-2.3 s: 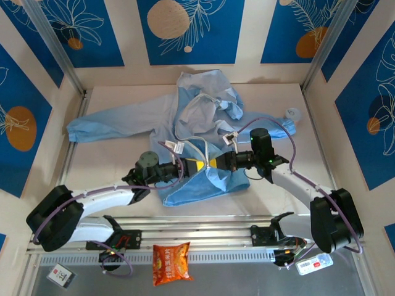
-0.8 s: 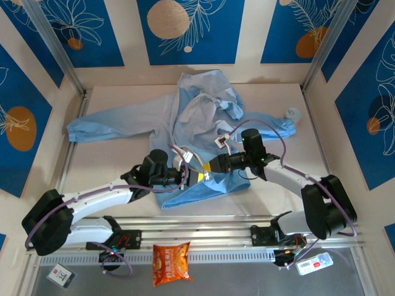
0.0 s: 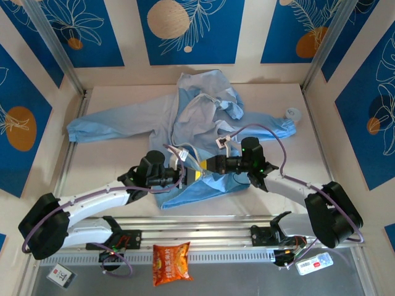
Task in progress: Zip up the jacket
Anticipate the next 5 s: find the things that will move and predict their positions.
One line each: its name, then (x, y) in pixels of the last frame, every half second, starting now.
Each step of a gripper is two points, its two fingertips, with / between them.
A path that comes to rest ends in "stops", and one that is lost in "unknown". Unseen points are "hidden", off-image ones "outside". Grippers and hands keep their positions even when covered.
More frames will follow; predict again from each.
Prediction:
robot's left gripper: (199, 174)/(199, 174) (197, 173)/(197, 173) (196, 175)/(196, 175) (198, 176)/(198, 176) (198, 178)/(198, 178) (193, 179)/(199, 180) (183, 173)/(189, 172) (192, 173)/(198, 172) (197, 172)/(197, 172) (193, 174)/(193, 174) (192, 180)/(192, 180)

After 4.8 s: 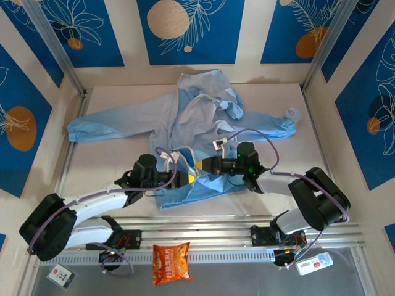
robot's left gripper: (193, 179)/(193, 179) (189, 183)/(189, 183) (188, 188)/(188, 188) (187, 190)/(187, 190) stops
robot's right gripper: (197, 164)/(197, 164) (196, 162)/(200, 161) (204, 168)/(210, 161) (195, 193)/(198, 181) (193, 193)/(195, 183) (193, 188)/(194, 183) (194, 187)/(195, 184) (196, 187)/(197, 182) (196, 188)/(198, 180) (194, 188)/(196, 181) (193, 185)/(193, 185)

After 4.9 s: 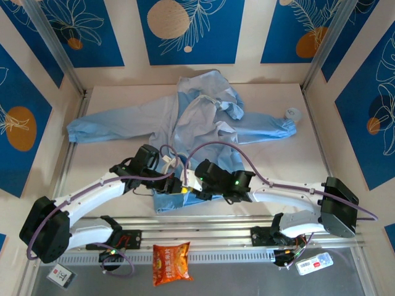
light blue jacket: (189, 138) (189, 138) (188, 138) (188, 138) (188, 138) (188, 138) (187, 139) (187, 139) (187, 139) (188, 136) (189, 126)
robot's left gripper: (186, 191)/(186, 191) (182, 192)/(185, 192) (164, 200)/(171, 198) (163, 199)/(167, 196) (165, 197)/(169, 193) (167, 191)/(167, 191) (167, 189)/(167, 189) (168, 189)/(168, 189) (156, 191)/(162, 190) (157, 192)/(161, 190) (163, 163)/(167, 161)
robot's right gripper: (193, 186)/(194, 181) (190, 189)/(190, 189) (181, 198)/(181, 198) (178, 200)/(178, 200) (175, 194)/(175, 194) (174, 191)/(174, 191) (175, 187)/(175, 187) (175, 187)/(175, 187) (173, 178)/(173, 178) (178, 177)/(178, 177) (180, 171)/(180, 171)

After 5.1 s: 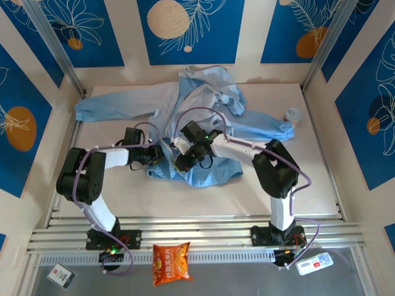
robot's left gripper: (162, 157)/(165, 155) (142, 153)/(150, 149) (144, 178)/(149, 173) (149, 178)/(151, 173) (151, 174)/(152, 170) (152, 174)/(153, 169) (155, 171)/(155, 171) (154, 175)/(154, 175) (154, 180)/(156, 176) (153, 178)/(157, 172) (153, 175)/(155, 171)
robot's right gripper: (178, 168)/(178, 168) (168, 159)/(168, 159) (163, 173)/(163, 173) (161, 176)/(161, 176) stops

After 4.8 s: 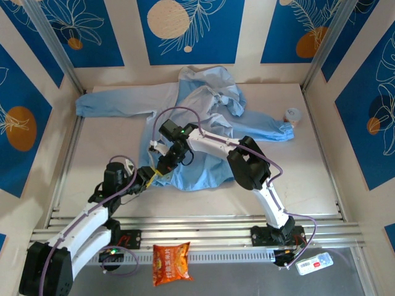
robot's left gripper: (154, 176)/(156, 171) (151, 173)/(153, 170) (152, 174)/(152, 174) (154, 175)/(154, 175) (156, 174)/(158, 173) (155, 176)/(157, 173) (156, 175)/(156, 175) (156, 180)/(156, 180) (147, 180)/(150, 176) (147, 185)/(150, 180) (163, 180)/(167, 174)
robot's right gripper: (160, 175)/(160, 175) (158, 177)/(158, 177) (159, 177)/(159, 177) (160, 176)/(160, 176) (162, 177)/(162, 177) (162, 176)/(162, 176) (162, 175)/(162, 175) (160, 175)/(161, 175) (161, 179)/(161, 179) (163, 176)/(164, 176) (168, 171)/(168, 171)

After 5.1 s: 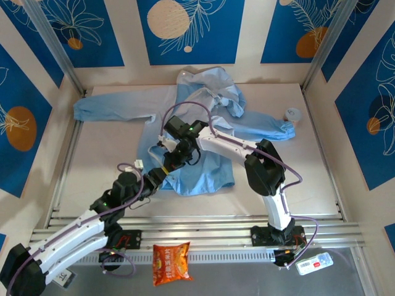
robot's left gripper: (163, 178)/(167, 172) (169, 178)/(172, 173) (161, 175)/(164, 170) (157, 179)/(160, 174) (155, 176)/(156, 173) (156, 175)/(156, 175) (157, 176)/(157, 176) (156, 178)/(156, 177) (154, 179)/(156, 175) (155, 176)/(155, 176) (158, 181)/(158, 181)
robot's right gripper: (168, 171)/(168, 171) (171, 169)/(171, 169) (171, 173)/(171, 173) (165, 178)/(165, 178) stops

